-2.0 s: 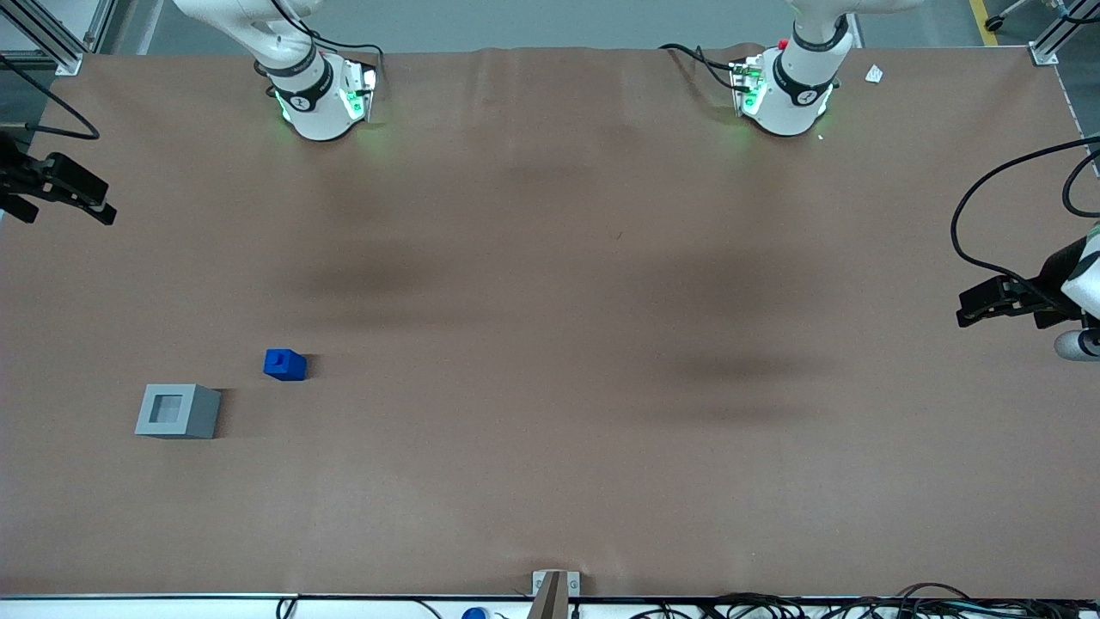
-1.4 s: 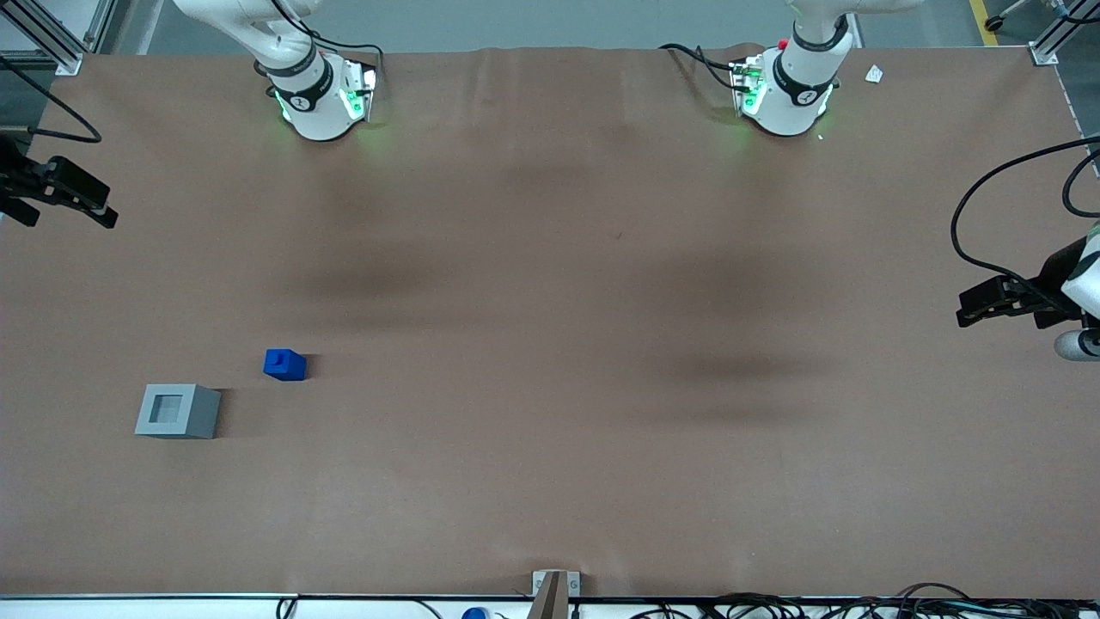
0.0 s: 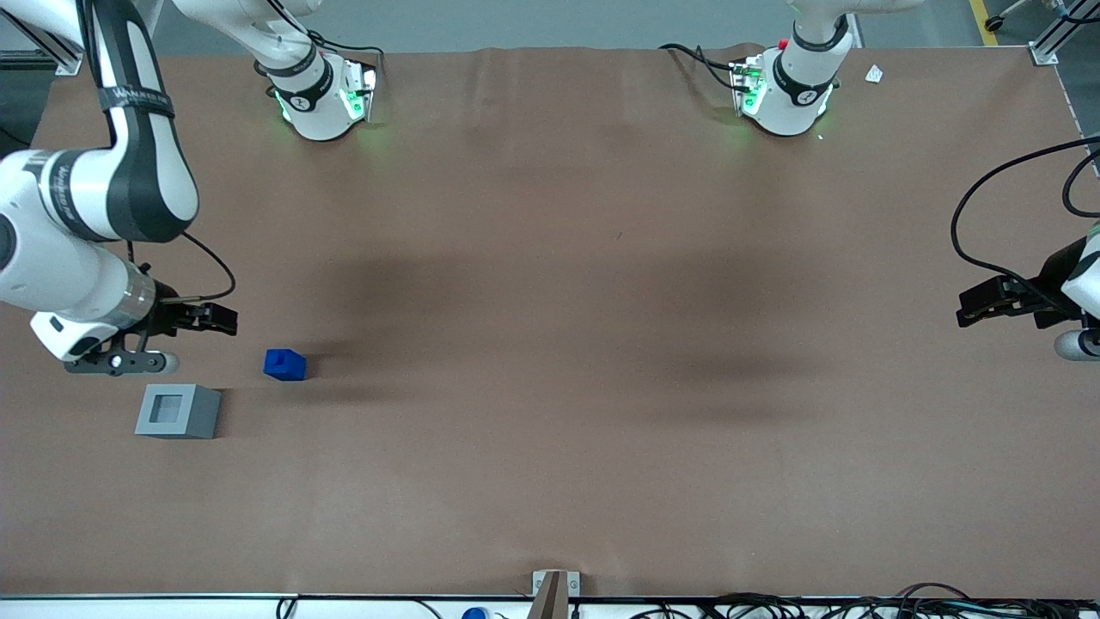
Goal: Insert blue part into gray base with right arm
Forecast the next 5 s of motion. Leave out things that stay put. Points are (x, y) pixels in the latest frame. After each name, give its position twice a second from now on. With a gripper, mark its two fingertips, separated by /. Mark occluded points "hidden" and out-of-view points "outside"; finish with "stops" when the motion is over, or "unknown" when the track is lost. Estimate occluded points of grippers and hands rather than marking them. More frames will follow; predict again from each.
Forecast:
blue block: (285, 365) (285, 365) (285, 365) (285, 365) (285, 365) (285, 365) (285, 365) (280, 367) (253, 375) (211, 383) (170, 388)
gripper: (179, 331)/(233, 330) (213, 349)/(261, 347) (237, 358)/(280, 357) (248, 364)/(288, 363) (258, 369)/(297, 367) (269, 364)/(306, 362) (273, 365)/(299, 363) (270, 367)/(295, 365) (238, 372)/(264, 372) (197, 384)/(225, 384) (155, 390)/(184, 390)

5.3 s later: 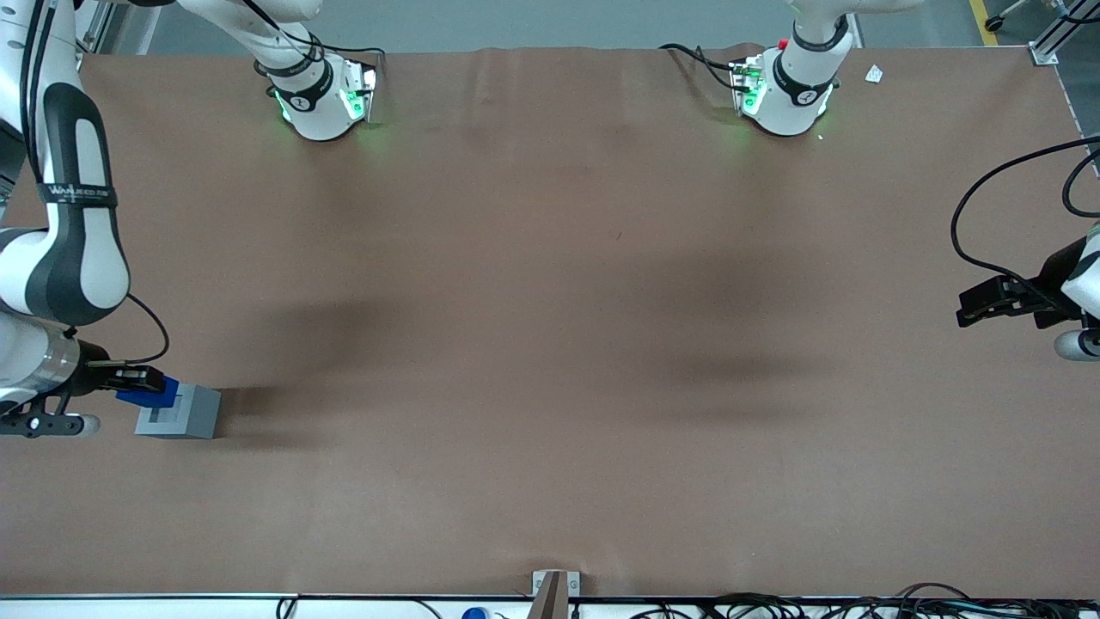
gripper: (135, 388)/(163, 388) (127, 397)/(155, 397) (128, 401)/(155, 401) (129, 402)/(156, 402) (133, 403)/(160, 404) (141, 403)/(167, 403) (141, 402)/(167, 403) (144, 399)/(170, 399) (144, 399)/(171, 399) (126, 403)/(175, 401) (101, 399)/(155, 395)

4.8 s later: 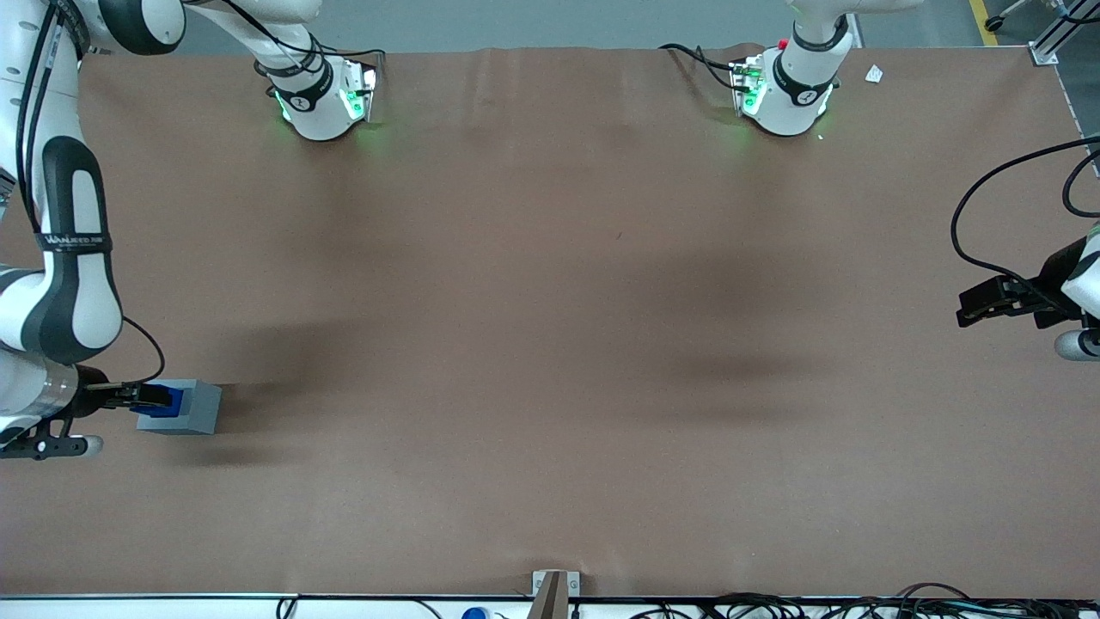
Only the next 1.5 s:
gripper: (119, 403)/(169, 401) (83, 374)/(140, 369) (72, 309)/(133, 309) (59, 245)/(126, 241)

